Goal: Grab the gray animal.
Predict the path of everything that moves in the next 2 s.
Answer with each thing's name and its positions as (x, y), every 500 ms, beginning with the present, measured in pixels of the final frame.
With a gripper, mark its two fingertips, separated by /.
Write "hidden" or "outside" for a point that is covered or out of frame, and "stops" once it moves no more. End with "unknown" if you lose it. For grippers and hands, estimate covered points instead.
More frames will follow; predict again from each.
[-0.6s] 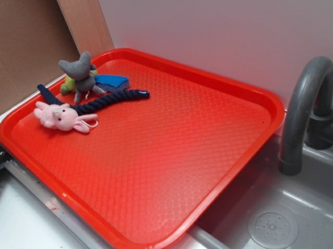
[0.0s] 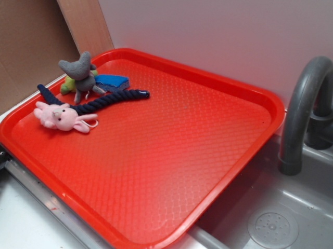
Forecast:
black robot gripper: outside outside (41, 58)/(52, 48) (71, 86)/(85, 71) (79, 100)/(91, 84)

